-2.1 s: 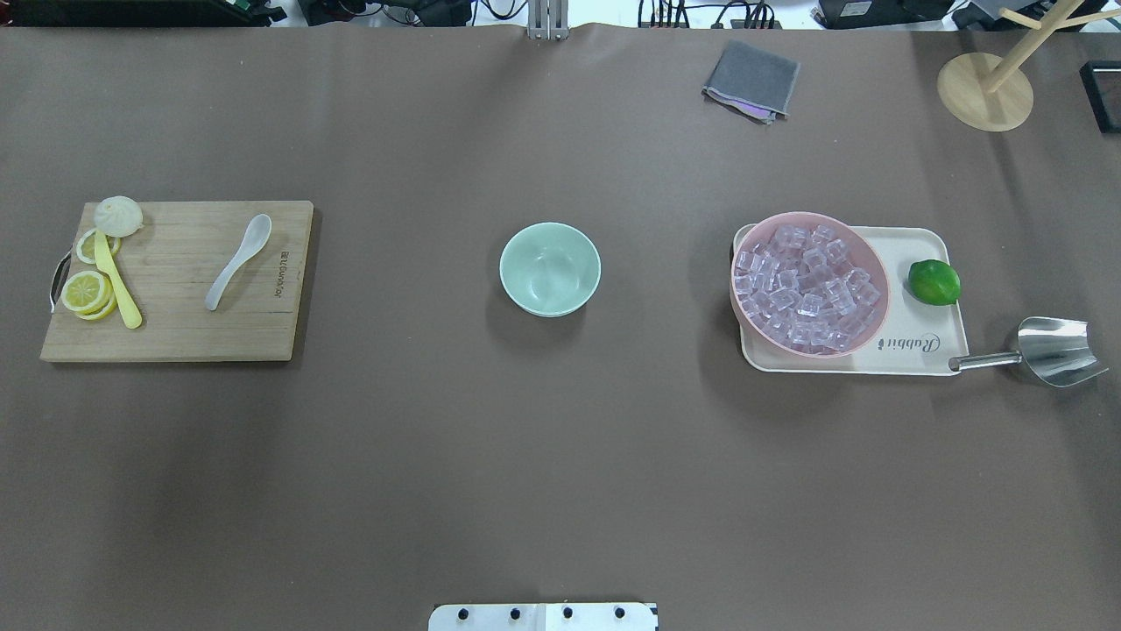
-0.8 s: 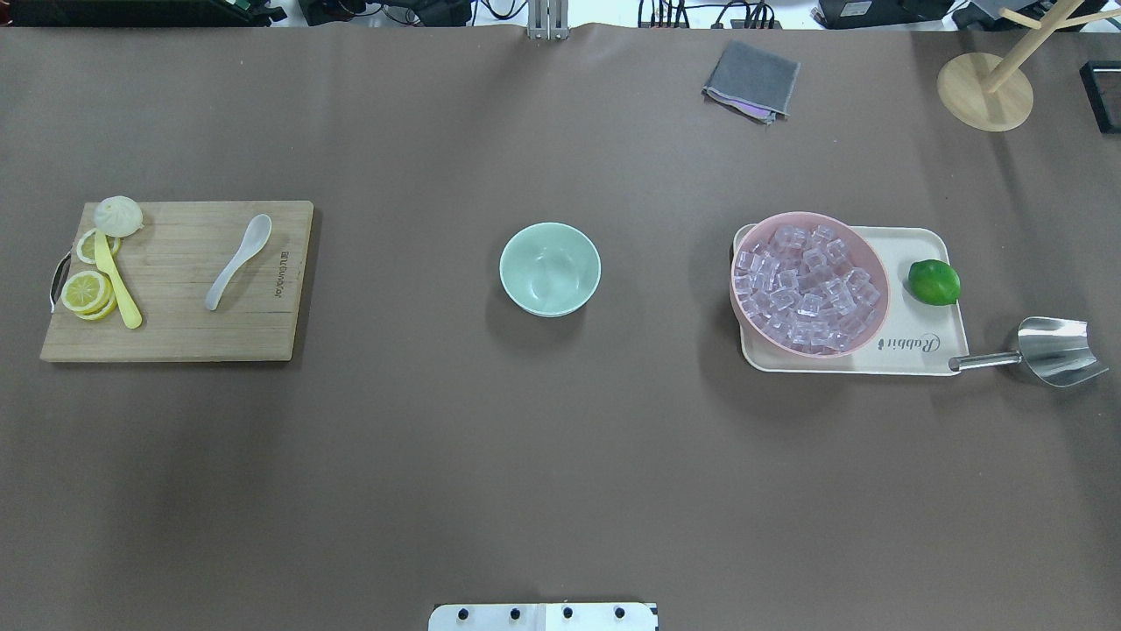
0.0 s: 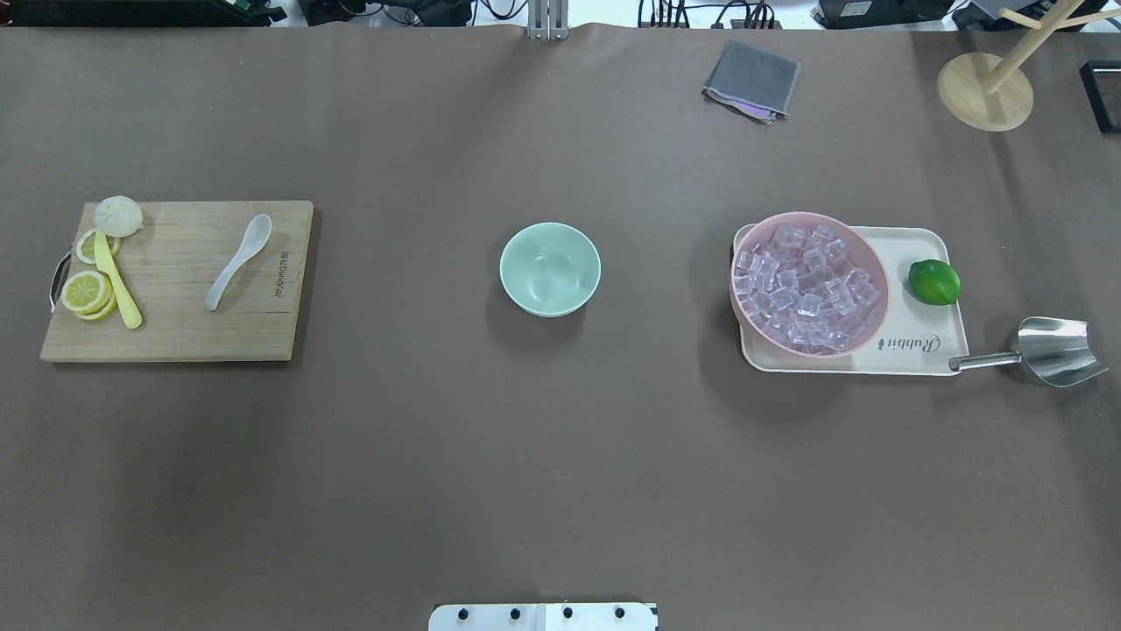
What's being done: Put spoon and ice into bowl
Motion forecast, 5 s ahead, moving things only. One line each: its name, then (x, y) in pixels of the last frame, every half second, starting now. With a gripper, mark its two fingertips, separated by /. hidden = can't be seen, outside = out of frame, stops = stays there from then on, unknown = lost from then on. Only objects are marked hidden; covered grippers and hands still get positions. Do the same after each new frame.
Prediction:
white spoon: (242, 258) (242, 258) (242, 258) (242, 258) (242, 258) (242, 258) (242, 258) (249, 260) (239, 247) (241, 211) (280, 181)
robot's left gripper: outside outside outside/(27, 159) (103, 195)/(162, 200) (162, 231)/(218, 239) (203, 265)/(256, 277) (213, 272)/(261, 284) (231, 276)/(256, 283) (228, 271)/(238, 273) (236, 233)/(247, 234) (278, 205)/(289, 205)
robot's right gripper: outside outside (1060, 193)/(1113, 176) (1006, 183)/(1057, 167) (976, 180)/(1026, 162) (975, 179)/(1021, 158) (971, 180)/(1016, 159) (963, 180)/(1009, 158) (960, 179)/(1006, 158) (938, 181)/(980, 157) (877, 238)/(906, 200)

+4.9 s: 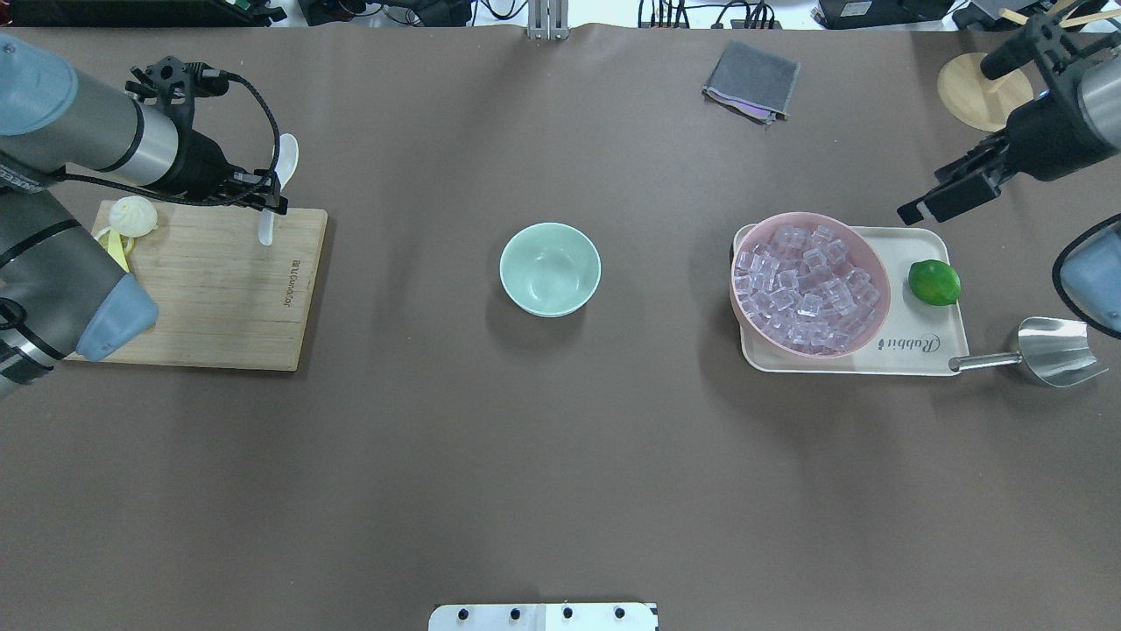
robot's right gripper: (891, 217)/(924, 183) (844, 281)/(865, 234) (807, 299)/(826, 252) (796, 308)/(813, 266) (795, 310)/(812, 274) (795, 302)/(805, 283) (797, 294)/(800, 289) (786, 296)/(795, 278) (779, 302)/(795, 271) (768, 307)/(785, 276) (769, 301)/(777, 287)

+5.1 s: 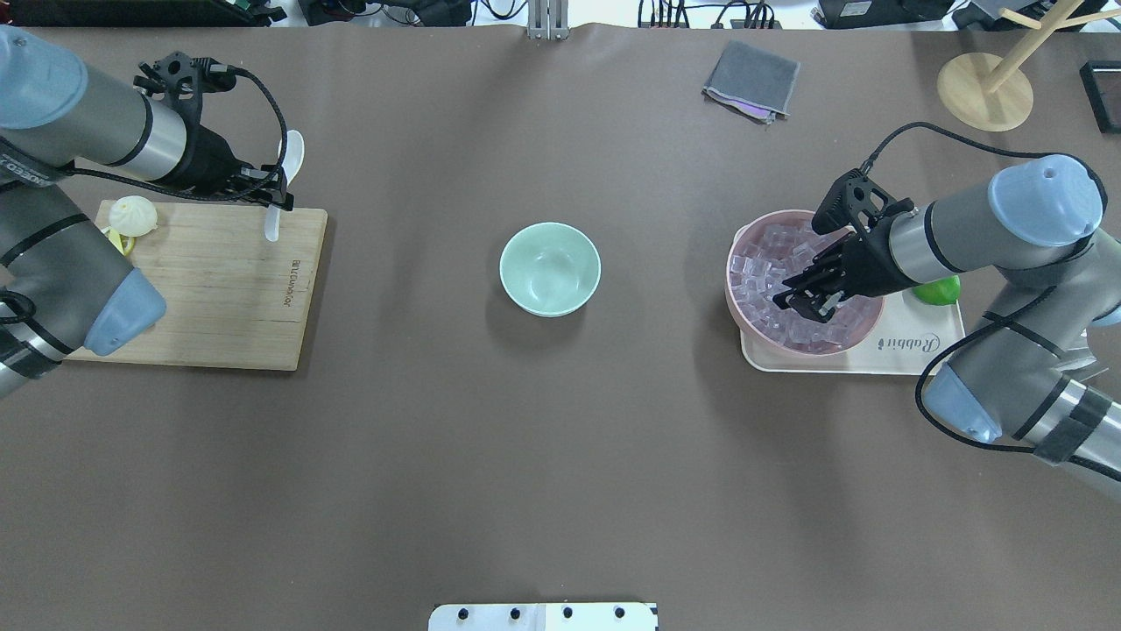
white spoon: (286, 179) (300, 171) (381, 186) (501, 244) (540, 271) (550, 291) (548, 291) (542, 289) stops
clear ice cube: (779, 291) (786, 264) (775, 227) (739, 195) (704, 198) (652, 219) (575, 260) (563, 266) stops
robot's left gripper: (280, 204)/(291, 204) (291, 196)/(301, 197) (381, 213)/(393, 210) (503, 265)/(515, 262) (534, 280)/(548, 277) (459, 233)/(522, 220) (316, 159)/(376, 158) (298, 150)/(358, 150) (286, 141)/(346, 141) (195, 79)/(260, 77) outside/(16, 34)
robot's right gripper: (769, 300)/(776, 288) (776, 279)/(783, 267) (768, 234)/(777, 224) (733, 206)/(745, 197) (703, 208)/(715, 199) (644, 228)/(658, 219) (572, 264)/(587, 254) (551, 279)/(566, 270) (558, 252)/(617, 225) (736, 177)/(800, 156) (984, 156)/(1053, 133)

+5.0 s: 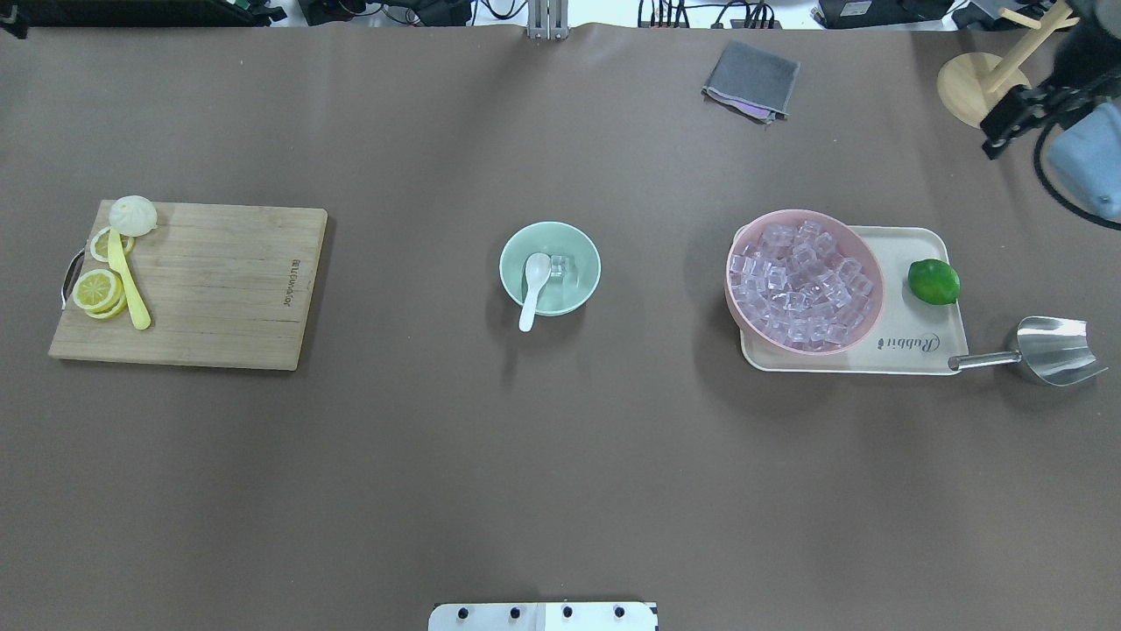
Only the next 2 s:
robot's left gripper: outside/(20, 34) outside outside outside outside
robot's right gripper: (980, 156)/(1049, 133) outside outside outside outside

